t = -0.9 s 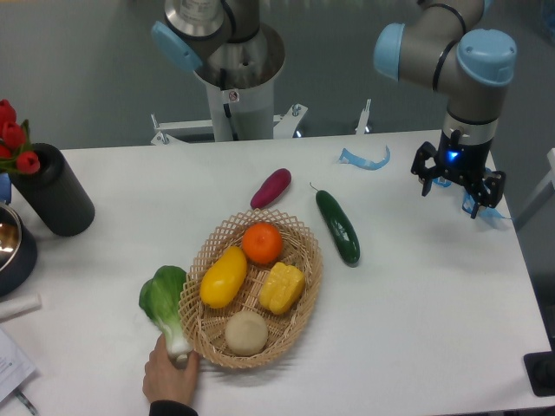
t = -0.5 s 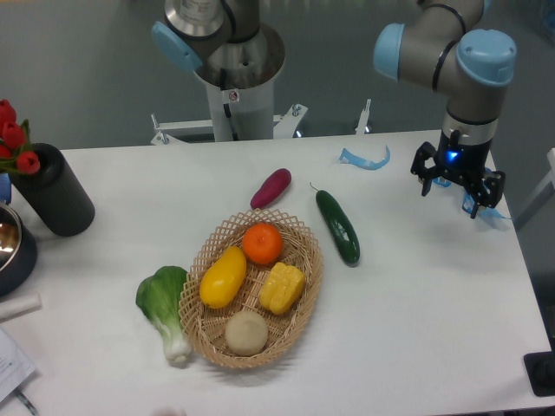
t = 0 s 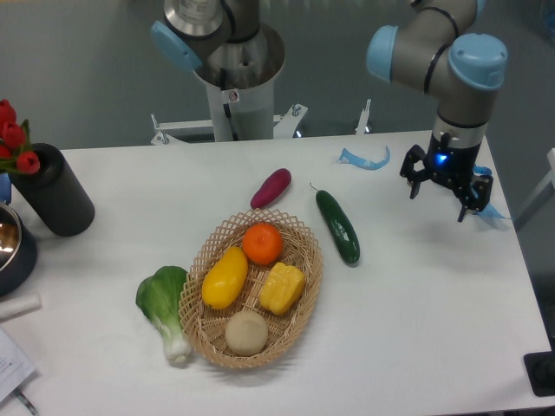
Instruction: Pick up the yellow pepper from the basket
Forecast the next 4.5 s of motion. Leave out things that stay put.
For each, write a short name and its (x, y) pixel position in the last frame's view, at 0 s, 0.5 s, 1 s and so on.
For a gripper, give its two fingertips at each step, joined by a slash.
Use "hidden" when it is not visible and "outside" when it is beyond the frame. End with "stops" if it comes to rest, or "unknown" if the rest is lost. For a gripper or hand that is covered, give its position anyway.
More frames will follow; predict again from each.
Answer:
yellow bell pepper: (282, 288) (282, 288) (282, 288) (282, 288) (282, 288) (281, 288) (276, 289) (287, 286) (303, 284) (343, 281)
gripper: (461, 218)/(417, 197) (411, 243)/(369, 218) (344, 268)/(298, 249) (313, 286)/(267, 270) (310, 288)/(265, 271) (302, 288)/(258, 271) (296, 290)/(260, 275) (281, 285)/(276, 283) (289, 281)/(283, 279) (351, 280)/(344, 279)

